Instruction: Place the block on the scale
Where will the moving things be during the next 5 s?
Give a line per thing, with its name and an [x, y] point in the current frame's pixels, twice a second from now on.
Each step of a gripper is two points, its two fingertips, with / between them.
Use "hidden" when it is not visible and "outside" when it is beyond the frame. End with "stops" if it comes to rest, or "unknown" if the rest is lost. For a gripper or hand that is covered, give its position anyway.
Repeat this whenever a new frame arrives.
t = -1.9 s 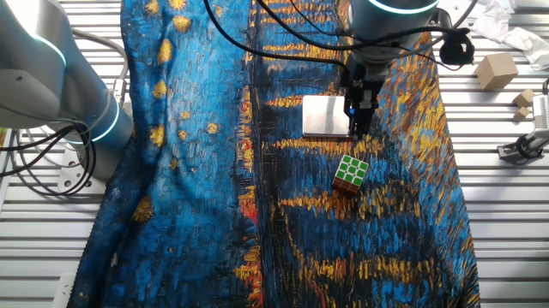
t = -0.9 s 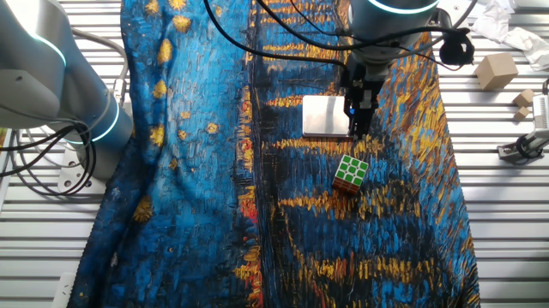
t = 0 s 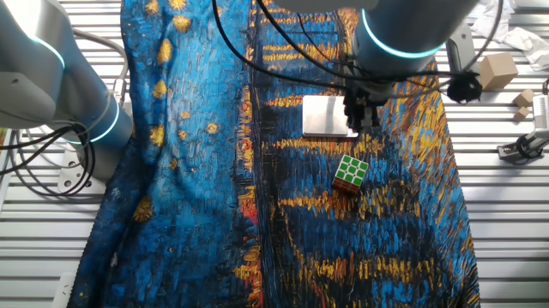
gripper: [347, 98]/[351, 127] [348, 109]/[349, 116] [348, 113]/[348, 113] [348, 112]/[348, 112] [350, 113]/[350, 113] [362, 116]/[362, 116] [361, 118]/[361, 118] [363, 122]/[363, 122] [364, 129]/[364, 129] [364, 131]/[364, 131] [358, 130]/[358, 130]

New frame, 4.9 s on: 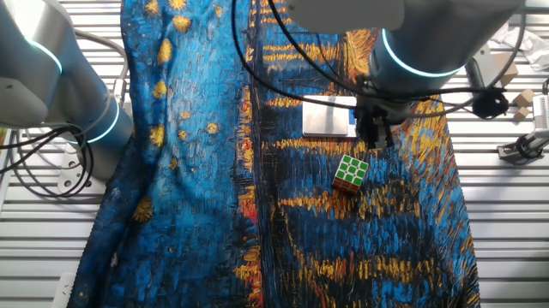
gripper: [360, 131]/[360, 131] [353, 119]/[353, 119] [352, 118]/[352, 118] [339, 115]/[339, 115] stops

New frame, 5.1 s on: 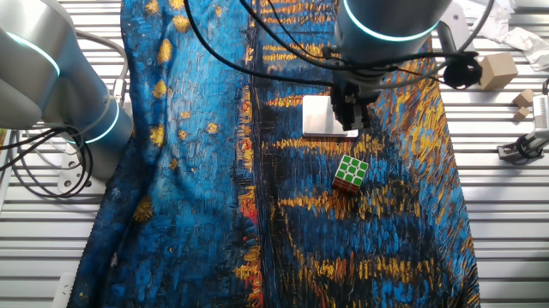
gripper: [339, 115]/[339, 115] [339, 115]/[339, 115] [339, 115]/[339, 115] [337, 116]/[337, 116] [329, 132]/[329, 132] [338, 150]/[338, 150] [341, 154]/[341, 154] stops

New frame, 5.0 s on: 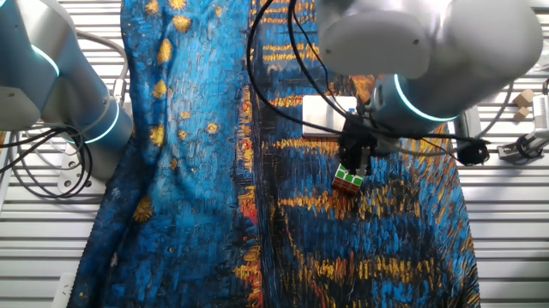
Rubik's cube: [350, 175] [350, 175] [350, 175] [350, 175] [350, 175] [350, 175] [350, 175] [349, 176] [347, 175] [345, 169] [342, 155]
gripper: [338, 157]/[338, 157] [345, 166]/[345, 166] [345, 166]/[345, 167] [343, 156]/[345, 177] [347, 152]/[350, 186] [351, 153]/[354, 189] [351, 155]/[355, 190] [346, 158]/[349, 187] [344, 160]/[346, 184] [341, 152]/[343, 177] [340, 138]/[341, 163]

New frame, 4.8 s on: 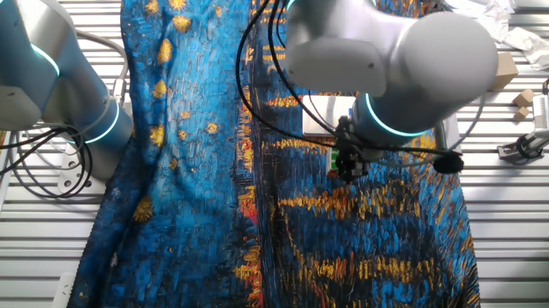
Rubik's cube: [341, 163] [344, 144] [347, 125] [347, 121] [347, 118] [347, 117] [347, 116] [344, 113] stops
gripper: [337, 145]/[339, 170] [344, 126]/[344, 149] [343, 107]/[341, 130] [343, 104]/[341, 126] [344, 104]/[342, 127] [343, 105]/[342, 126] [341, 104]/[343, 127] [338, 100]/[341, 122] [337, 95]/[339, 117] stops

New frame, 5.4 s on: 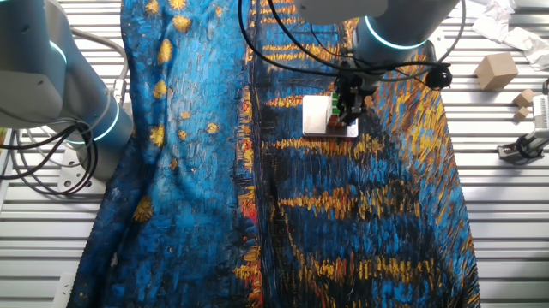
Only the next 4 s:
gripper: [336, 97]/[339, 118] [337, 97]/[339, 119] [336, 98]/[338, 119] [336, 98]/[339, 120] [336, 98]/[339, 120] [336, 94]/[340, 123] [337, 88]/[341, 122] [338, 81]/[342, 114] [339, 76]/[343, 105]

